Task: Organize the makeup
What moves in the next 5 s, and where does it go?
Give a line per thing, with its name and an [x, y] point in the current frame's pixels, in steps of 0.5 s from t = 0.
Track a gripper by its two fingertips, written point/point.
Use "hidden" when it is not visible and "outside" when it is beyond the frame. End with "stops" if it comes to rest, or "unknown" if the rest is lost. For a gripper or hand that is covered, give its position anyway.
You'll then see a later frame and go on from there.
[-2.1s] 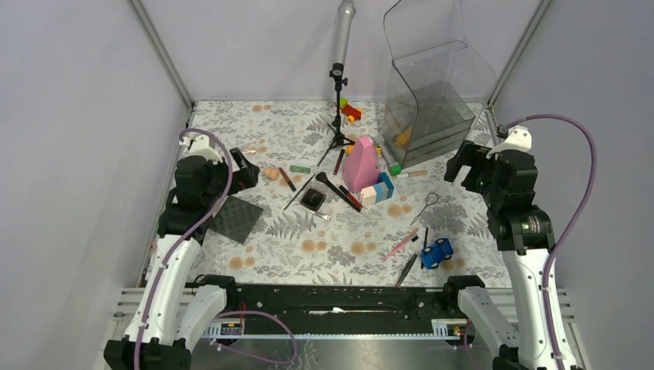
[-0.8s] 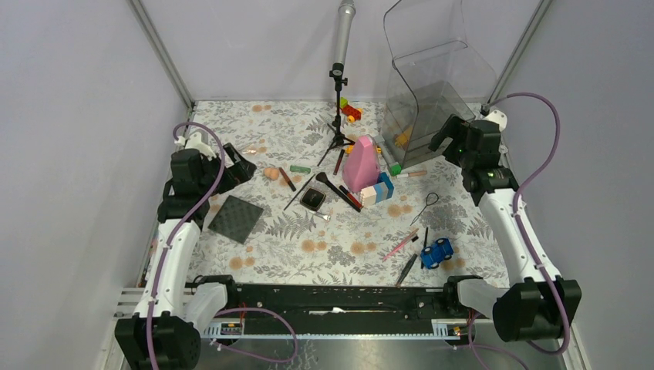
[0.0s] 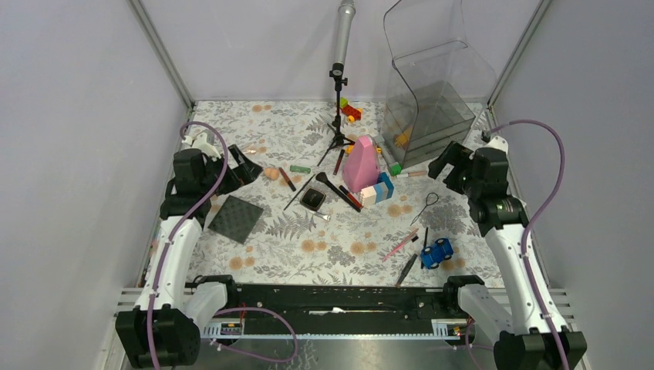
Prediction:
robot's left gripper: [238, 178]/[261, 167] [239, 179]/[262, 169] [244, 183]/[267, 172] [249, 183]/[271, 172] [251, 184]/[273, 174] [252, 184]/[274, 174] [252, 184]/[274, 174] [252, 184]/[274, 174] [255, 184]/[276, 175] [258, 181]/[280, 173] [301, 166]/[323, 178]
robot's right gripper: [431, 164]/[457, 176] [435, 172]/[462, 185] [484, 171]/[509, 190] [497, 185]/[519, 204] [502, 191]/[523, 212] [506, 195]/[525, 213] [509, 196]/[530, 216] [507, 202]/[528, 222] [505, 201]/[516, 213] [474, 160]/[482, 172] [416, 158]/[419, 170]

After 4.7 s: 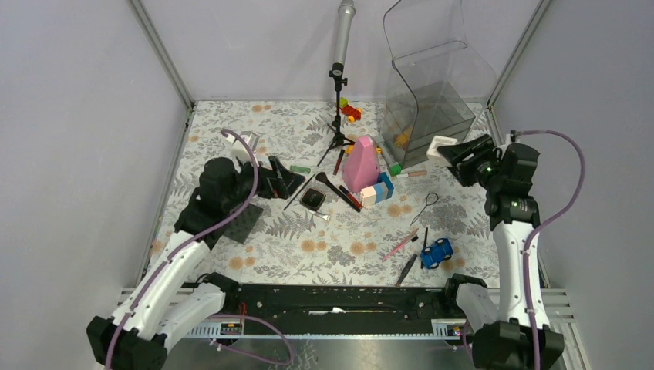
small white box: [441, 148] [415, 163] [403, 172] [402, 167] [399, 173] [395, 182] [392, 190] [393, 191] [376, 190] [351, 214] [348, 226]
robot's left gripper: [280, 173]/[303, 176] [329, 173]/[348, 198] [343, 175]/[361, 205] [348, 173]/[365, 204] [356, 173]/[370, 206] [373, 175]/[380, 211] [387, 180]/[392, 211] [392, 188]/[394, 206] [382, 188]/[386, 207] [345, 208]/[346, 230] [352, 213]/[350, 231]
robot's right gripper: [441, 148]/[446, 160] [406, 164]/[408, 176] [402, 171]/[403, 183] [400, 169]/[405, 173] [395, 181]/[396, 169] [392, 199]/[392, 184] [392, 204]/[392, 188] [393, 207]/[393, 190] [395, 224]/[399, 193] [394, 209]/[396, 185] [371, 219]/[364, 197]

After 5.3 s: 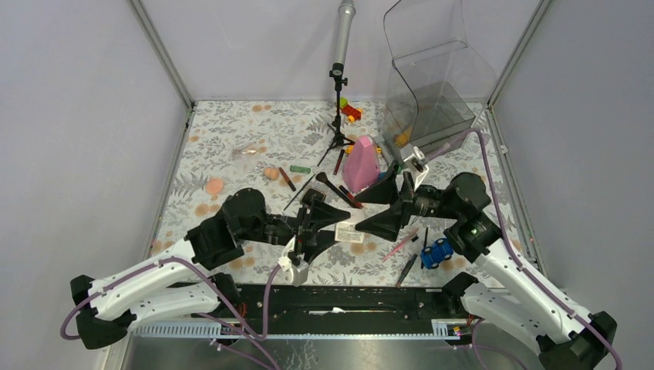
small white box: [350, 230] [344, 232] [338, 234] [336, 232] [336, 231] [340, 225] [346, 217] hidden hidden hidden [411, 99]
robot's left gripper: [350, 219]/[347, 236] [340, 222]/[335, 238] [341, 223]/[335, 237] [340, 223]/[334, 237] [339, 220]/[333, 234] [340, 219]/[334, 234] [335, 204]/[330, 237] [294, 175]/[320, 203] [279, 172]/[313, 185] [269, 180]/[302, 191] [267, 185]/[300, 198]
robot's right gripper: [356, 225]/[354, 198] [356, 225]/[354, 196] [342, 234]/[337, 205] [341, 233]/[339, 206] [340, 232]/[337, 211] [341, 232]/[338, 214] [351, 221]/[356, 203] [409, 191]/[429, 186] [441, 156]/[462, 157] [434, 111]/[452, 109] [410, 101]/[425, 97]

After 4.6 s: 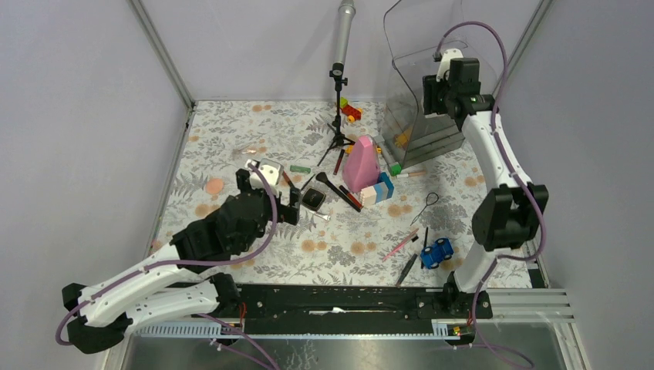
robot's right gripper: [426, 104]/[443, 101] [407, 104]/[422, 100] [403, 104]/[418, 100] [404, 106]/[419, 102] [407, 108]/[422, 104] [406, 113]/[421, 109] [405, 118]/[420, 113] [401, 114]/[415, 110] [394, 114]/[408, 109] [392, 114]/[408, 109] [392, 112]/[413, 106]

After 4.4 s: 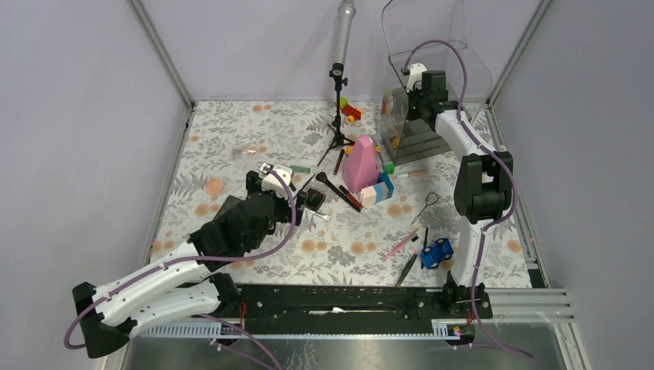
robot's left gripper: [271, 185]/[303, 197] [271, 184]/[302, 197] [270, 184]/[302, 197] [270, 184]/[302, 197] [271, 186]/[303, 195] [276, 192]/[309, 197] [278, 204]/[310, 205] [282, 204]/[314, 205] [276, 205]/[308, 208] [265, 198]/[297, 203] [265, 192]/[297, 197]
robot's right gripper: [393, 114]/[408, 109] [392, 112]/[412, 106] [398, 102]/[421, 96] [410, 103]/[436, 99] [440, 113]/[470, 120] [437, 160]/[464, 169] [424, 182]/[451, 191] [414, 197]/[440, 209] [419, 201]/[446, 214] [419, 191]/[445, 204] [405, 176]/[425, 187]

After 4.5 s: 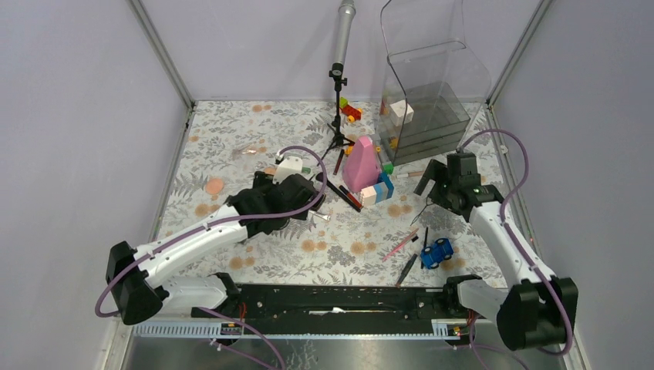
blue and white block stack: [377, 191] [372, 193] [367, 196] [362, 198] [357, 200] [352, 203] [347, 205] [342, 207] [337, 210] [331, 212] [326, 214]
black makeup brush: [337, 191] [336, 191] [335, 191] [333, 192] [332, 192] [331, 192] [329, 192] [328, 192] stops
red lip gloss tube: [350, 196] [349, 196] [347, 197] [345, 197] [343, 197] [341, 197] [339, 197] [337, 197] [335, 198] stops
robot's left gripper: [265, 197]/[297, 203] [264, 191]/[297, 196] [260, 195]/[292, 200] [258, 197]/[290, 202] [257, 186]/[291, 189] [257, 186]/[291, 190] [260, 186]/[293, 191] [259, 186]/[292, 191] [258, 185]/[292, 190] [270, 153]/[306, 158] [278, 153]/[313, 160]
robot's right gripper: [417, 190]/[442, 202] [405, 175]/[424, 187] [362, 186]/[378, 191] [375, 182]/[395, 189] [385, 181]/[407, 186] [357, 214]/[377, 216] [341, 214]/[363, 216] [373, 200]/[399, 203] [405, 186]/[432, 194] [418, 180]/[445, 190] [407, 96]/[438, 111]

